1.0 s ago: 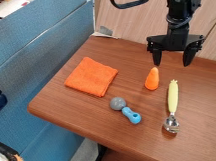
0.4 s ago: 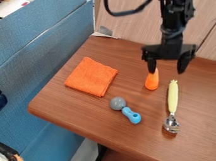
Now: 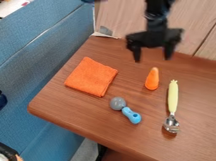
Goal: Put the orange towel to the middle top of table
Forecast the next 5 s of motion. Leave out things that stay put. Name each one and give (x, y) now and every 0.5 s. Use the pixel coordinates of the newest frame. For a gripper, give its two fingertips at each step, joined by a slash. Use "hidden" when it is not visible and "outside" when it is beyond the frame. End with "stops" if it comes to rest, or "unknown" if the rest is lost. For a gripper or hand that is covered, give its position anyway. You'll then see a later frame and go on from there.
orange towel: (92, 77) (92, 77) (92, 77) (93, 77) (102, 75) (122, 72) (141, 68) (158, 64) (169, 61) stops
orange toy carrot: (152, 79) (152, 79) (152, 79) (152, 79) (152, 79) (152, 79) (156, 80) (161, 80) (163, 81) stops
black robot gripper: (137, 62)/(167, 60) (100, 66)/(126, 61) (79, 72)/(101, 66) (82, 83)/(102, 76) (92, 83)/(110, 77) (113, 78)/(132, 73) (132, 73)/(150, 69) (150, 68)/(168, 65) (161, 62)/(181, 59) (164, 55)/(186, 51) (167, 47)/(191, 42)

